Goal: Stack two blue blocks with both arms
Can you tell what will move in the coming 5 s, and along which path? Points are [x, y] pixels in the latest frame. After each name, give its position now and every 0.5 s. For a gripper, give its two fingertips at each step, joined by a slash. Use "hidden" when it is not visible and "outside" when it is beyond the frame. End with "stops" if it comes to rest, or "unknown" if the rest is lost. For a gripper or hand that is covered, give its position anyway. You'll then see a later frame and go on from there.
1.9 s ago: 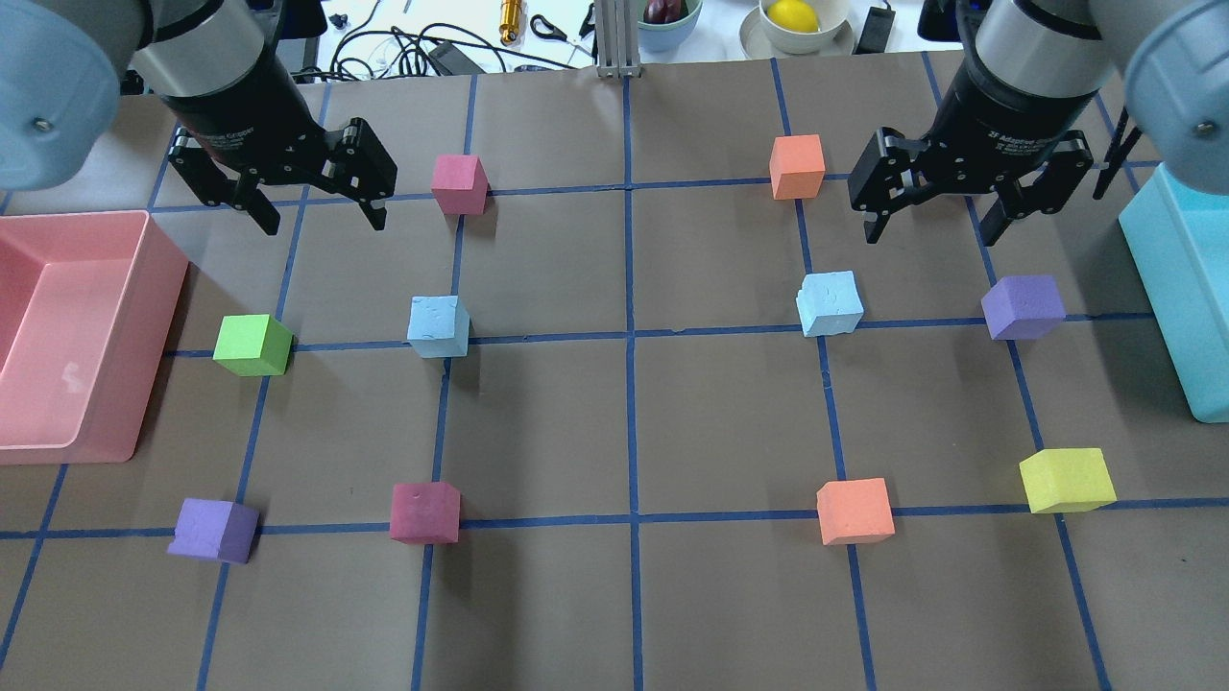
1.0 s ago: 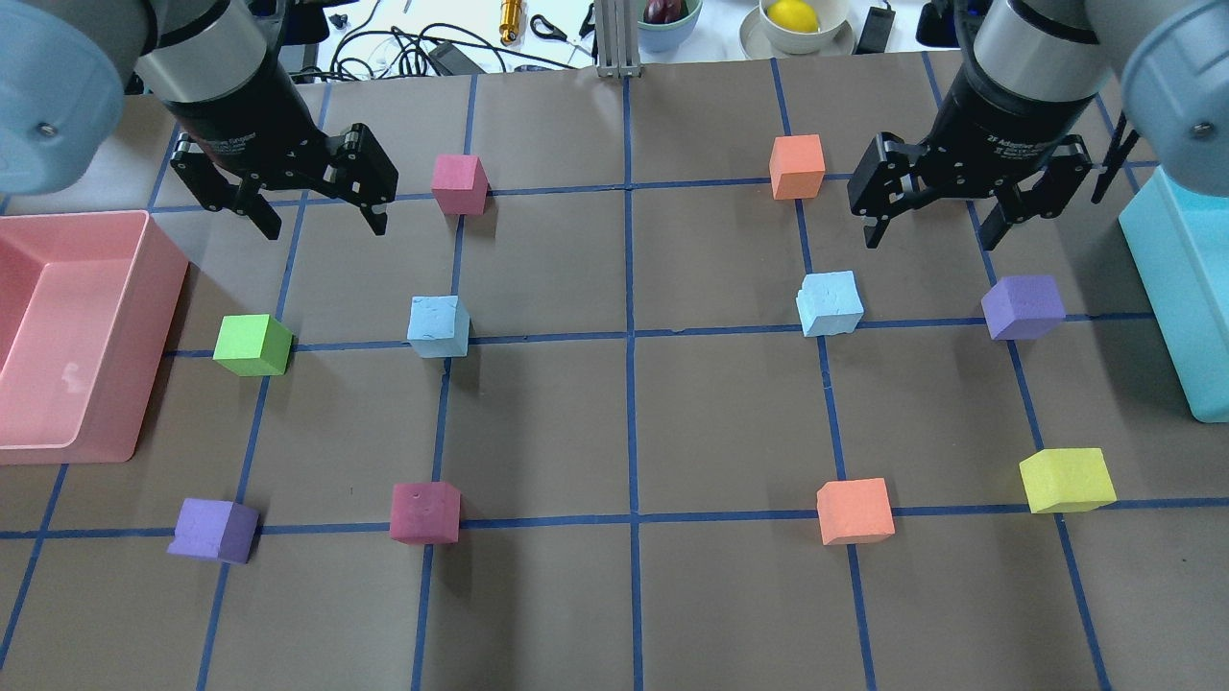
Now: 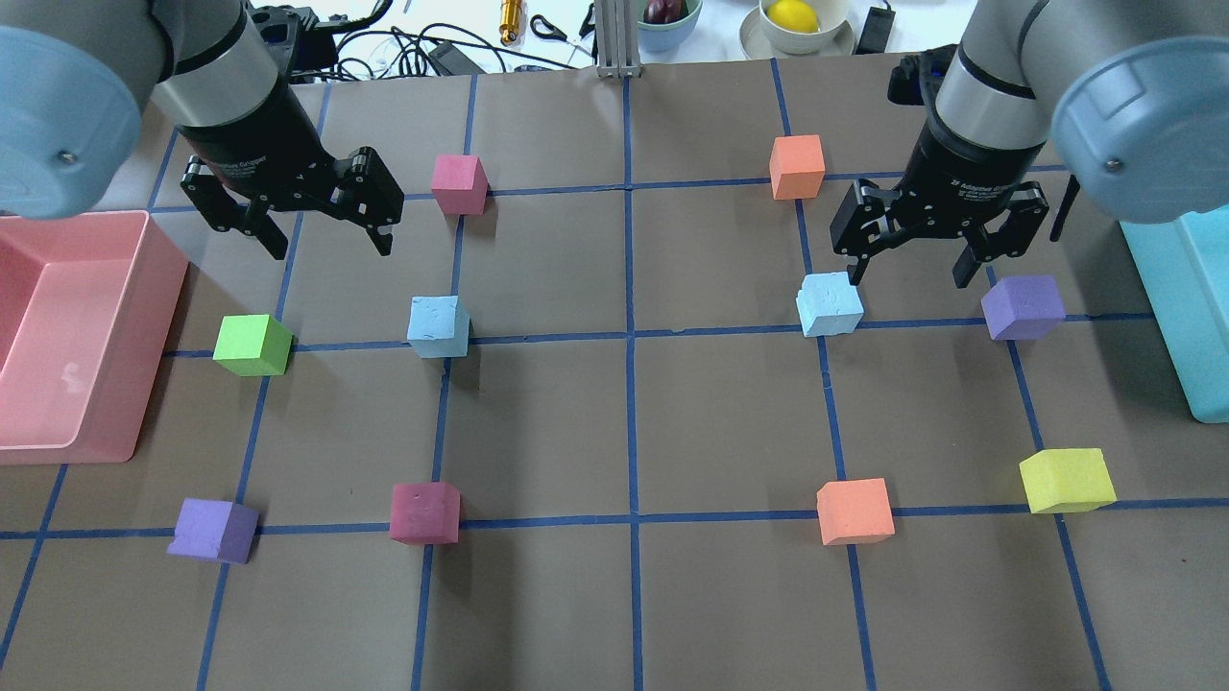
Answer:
light blue block: [438, 326] [438, 326] [438, 326] [438, 326] [438, 326] [438, 326] [439, 321] [433, 316] [418, 313] [403, 311] [457, 323]
light blue block: [830, 303] [830, 303] [830, 303] [830, 303] [818, 288] [796, 277] [695, 332] [633, 375] [635, 388] [638, 401] [638, 401]
robot's left gripper: [296, 254]/[390, 250] [369, 243]/[448, 238] [407, 293]/[476, 290] [392, 308]/[460, 309] [410, 317]/[476, 315] [407, 332]/[473, 331] [423, 333]/[462, 332] [418, 310]/[458, 310] [398, 307]/[442, 306] [387, 319]/[435, 317] [435, 330]/[483, 327]
robot's right gripper: [850, 266]/[944, 268] [821, 250]/[901, 249] [807, 265]/[878, 262] [800, 296]/[868, 293] [810, 300]/[848, 299] [752, 276]/[792, 278] [637, 330]/[676, 334] [618, 382]/[657, 385] [612, 389]/[661, 392] [598, 371]/[669, 376] [670, 273]/[749, 279]

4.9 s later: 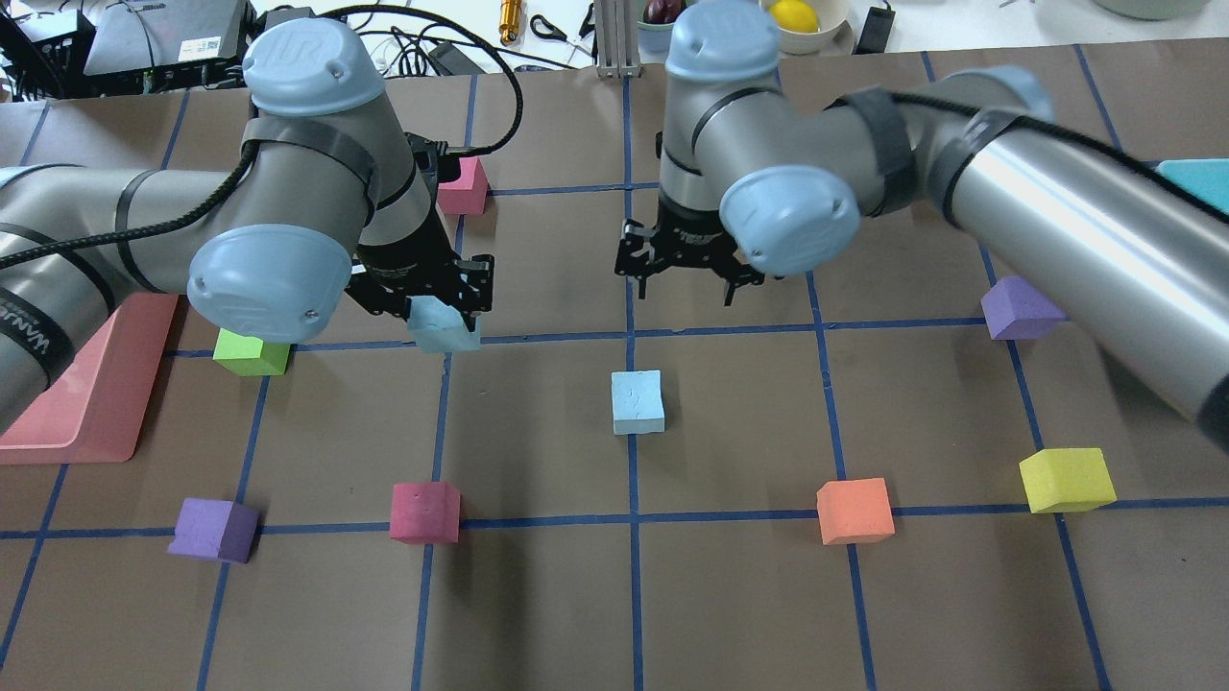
light blue block: [442, 322] [524, 328] [607, 342] [634, 365] [635, 376] stops
robot's left gripper: [423, 327]/[471, 325] [521, 334]/[566, 328] [595, 347]/[640, 340] [610, 366]/[655, 362] [609, 389]/[654, 387] [613, 392]/[658, 389] [610, 389]/[661, 385] [585, 332]/[654, 323] [440, 253]/[526, 244] [277, 195]/[372, 184] [252, 178]/[350, 166]
robot's right gripper: [648, 294]/[725, 300] [787, 216]/[875, 218] [864, 205]/[963, 204] [869, 207]/[972, 207] [873, 214]/[978, 212] [873, 202]/[979, 201] stops

